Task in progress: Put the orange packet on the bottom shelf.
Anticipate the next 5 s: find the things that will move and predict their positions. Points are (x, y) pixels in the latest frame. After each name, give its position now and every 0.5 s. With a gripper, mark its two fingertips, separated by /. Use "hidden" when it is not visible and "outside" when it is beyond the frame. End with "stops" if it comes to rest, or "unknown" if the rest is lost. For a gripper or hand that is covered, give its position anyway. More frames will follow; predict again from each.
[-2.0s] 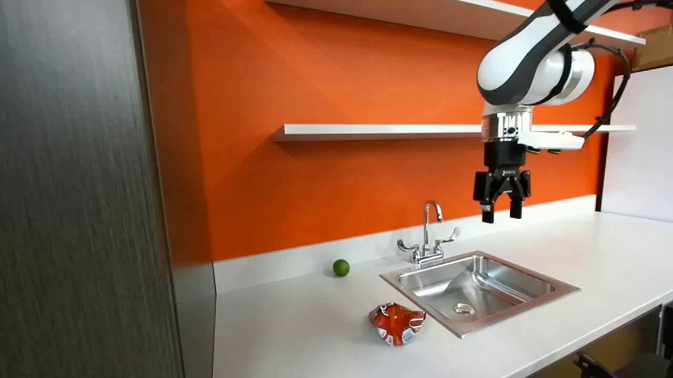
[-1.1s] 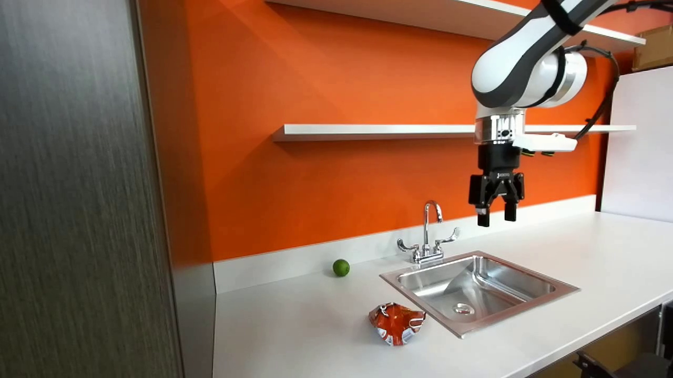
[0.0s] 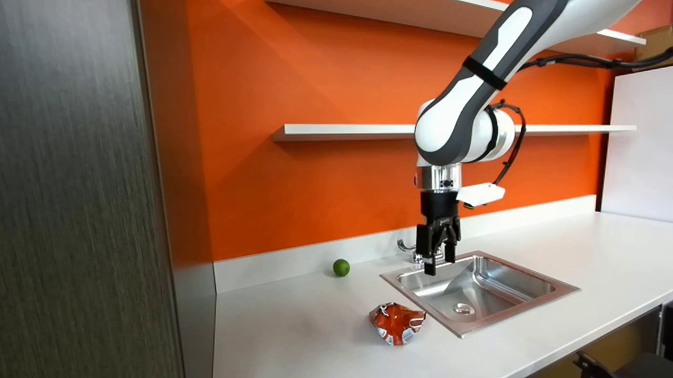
orange packet: (397, 323) (397, 323) (397, 323) (397, 323) (397, 323) (397, 323) (398, 320) (398, 317) (394, 294) (393, 256) (375, 184)
gripper: (449, 262)/(432, 274) (430, 274)/(416, 287) (420, 287)/(407, 302) (415, 300)/(403, 316) (406, 303)/(396, 320) (403, 307)/(396, 319) (399, 312)/(399, 314) (398, 308)/(398, 309) (396, 288)/(396, 288) (398, 249)/(397, 250) (376, 176)/(376, 176)

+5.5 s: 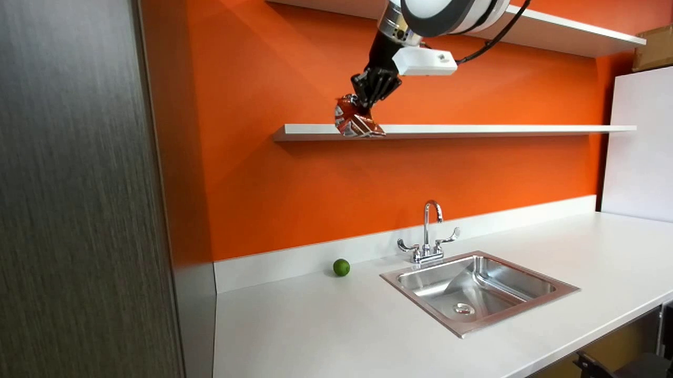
orange packet: (357, 118) (357, 92) (350, 96) (338, 106) (333, 113) stops
gripper: (363, 113)/(363, 113) (363, 85)/(363, 85) (354, 91)/(354, 91) (343, 101)/(343, 101) (339, 106)/(335, 107) (349, 100)/(331, 106) (364, 95)/(338, 101) (373, 89)/(345, 94) (392, 104)/(361, 110) (420, 147)/(389, 154) (444, 201)/(420, 211)

